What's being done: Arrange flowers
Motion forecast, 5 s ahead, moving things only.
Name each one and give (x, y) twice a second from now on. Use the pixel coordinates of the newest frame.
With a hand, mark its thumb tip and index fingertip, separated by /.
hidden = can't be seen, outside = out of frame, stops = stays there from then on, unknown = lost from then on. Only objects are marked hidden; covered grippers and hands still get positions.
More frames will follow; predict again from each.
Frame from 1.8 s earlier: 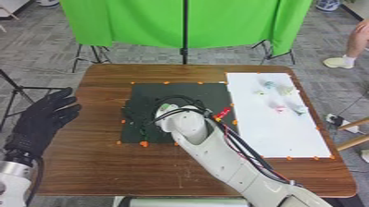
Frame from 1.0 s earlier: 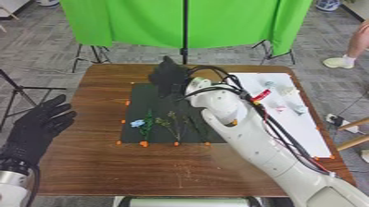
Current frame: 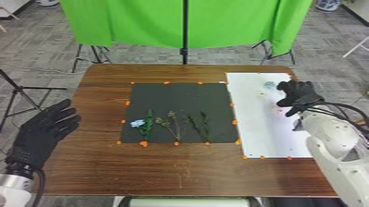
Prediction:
pink flower head: (279, 109) (279, 109) hidden hidden (199, 80) (147, 81) (138, 87) (142, 92) (145, 98) (149, 101) (149, 103)
left hand: (43, 112)/(70, 101) (43, 113)/(70, 103) (41, 113)/(68, 102) (40, 112)/(67, 102) (42, 111)/(69, 101) (52, 106)/(77, 101) (58, 101)/(82, 94) (60, 97)/(85, 91) (62, 94)/(88, 89) (64, 91)/(91, 86) (65, 91)/(91, 86)
right hand: (278, 104)/(277, 87) (278, 110)/(279, 97) (276, 112)/(277, 102) (251, 102)/(250, 91) (201, 85)/(197, 75) (148, 86)/(142, 76) (140, 90)/(133, 82) (143, 95)/(137, 87) (147, 100)/(141, 92) (150, 103)/(145, 95) (150, 104)/(145, 95)

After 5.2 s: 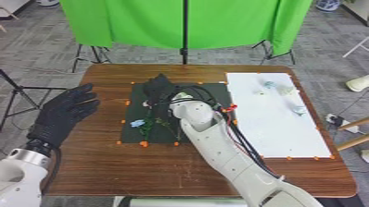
pale blue flower head: (299, 110) (299, 110) (299, 110) hidden (299, 110) (299, 110) (299, 110) hidden (210, 86) (171, 91) (159, 102)
left hand: (65, 91)/(92, 86) (66, 92)/(92, 87) (60, 98)/(86, 92) (54, 109)/(79, 102) (48, 109)/(74, 102) (51, 108)/(77, 102) (52, 107)/(77, 102) (51, 106)/(77, 101) (52, 106)/(78, 101) (55, 105)/(80, 100) (57, 104)/(82, 99)
right hand: (150, 104)/(145, 95) (153, 99)/(146, 86) (141, 82)/(137, 64) (209, 62)/(210, 42) (291, 83)/(300, 62) (295, 110)/(304, 94) (293, 115)/(302, 101) (290, 114)/(297, 104) (228, 96)/(227, 85) (172, 96)/(167, 85) (160, 106)/(153, 95)

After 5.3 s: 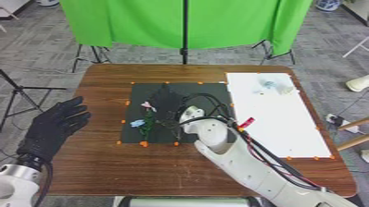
left hand: (58, 103)/(82, 99) (59, 103)/(83, 99) (59, 104)/(83, 99) (58, 105)/(82, 100) (56, 106)/(81, 101) (55, 107)/(80, 103) stops
right hand: (158, 112)/(151, 102) (160, 111)/(152, 101) (162, 110)/(154, 100) (163, 106)/(154, 94) (164, 95)/(157, 79) (212, 83)/(209, 65) (246, 93)/(246, 75) (260, 100)/(262, 84) (260, 99)/(263, 86) (259, 98)/(261, 87) (257, 100)/(259, 88)

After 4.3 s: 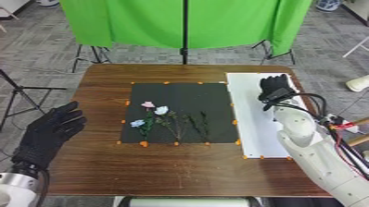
small cream flower head: (261, 94) (260, 94) (255, 94) (225, 94) (188, 97) (183, 105) (180, 110) (180, 114) stops
large cream carnation head: hidden hidden (287, 91) (287, 91) (287, 91) (287, 91) (287, 91) (287, 91) hidden hidden (273, 91)
left hand: (52, 109)/(77, 103) (53, 107)/(78, 102) (53, 106)/(78, 101) (54, 106)/(79, 100) (57, 105)/(82, 100) (58, 105)/(82, 100) (59, 105)/(83, 100) (58, 106)/(82, 101) (55, 106)/(80, 102) (52, 105)/(81, 101) (50, 104)/(81, 101)
right hand: (259, 98)/(262, 86) (258, 99)/(260, 88) (252, 99)/(254, 88) (223, 99)/(224, 87) (188, 103)/(185, 90) (183, 110)/(179, 98) (180, 111)/(176, 98) (198, 98)/(196, 79) (233, 82)/(235, 59) (251, 89)/(254, 71) (270, 95)/(273, 83)

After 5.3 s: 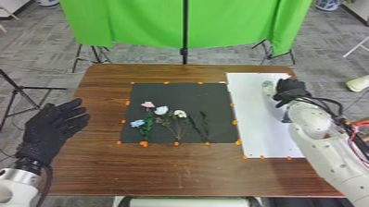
large cream carnation head: (270, 90) (260, 88) (223, 87) (201, 95) (196, 99) (196, 103) stops
left hand: (48, 104)/(81, 101) (51, 104)/(81, 101) (53, 104)/(82, 101) (53, 105)/(83, 101) (55, 104)/(83, 101) stops
right hand: (274, 98)/(278, 87) (264, 93)/(268, 82) (230, 91)/(231, 79) (208, 99)/(207, 86) (203, 102)/(202, 90) (206, 106)/(205, 94) (226, 99)/(226, 84) (247, 92)/(249, 76) (260, 91)/(264, 77) (257, 92)/(259, 82) (235, 104)/(234, 93)

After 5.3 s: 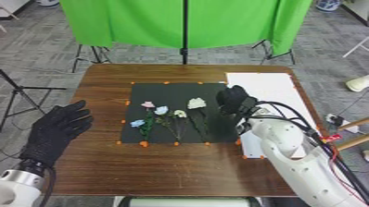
round teal flower head: (224, 107) (220, 117) (219, 121) stops
left hand: (56, 106)/(85, 102) (58, 106)/(86, 102) (59, 106)/(88, 102) (59, 106)/(87, 102) (39, 108)/(66, 92) (47, 104)/(67, 88) (52, 103)/(74, 88) (56, 104)/(79, 89) (59, 106)/(84, 91) (51, 107)/(76, 93) (52, 103)/(76, 89)
right hand: (223, 111)/(219, 100) (219, 121)/(214, 109) (217, 124)/(213, 113) (212, 111)/(212, 93) (265, 87)/(254, 68) (299, 92)/(265, 71) (301, 101)/(272, 76) (302, 104)/(273, 79) (302, 105)/(272, 81) (299, 101)/(271, 81) (299, 98)/(269, 78)

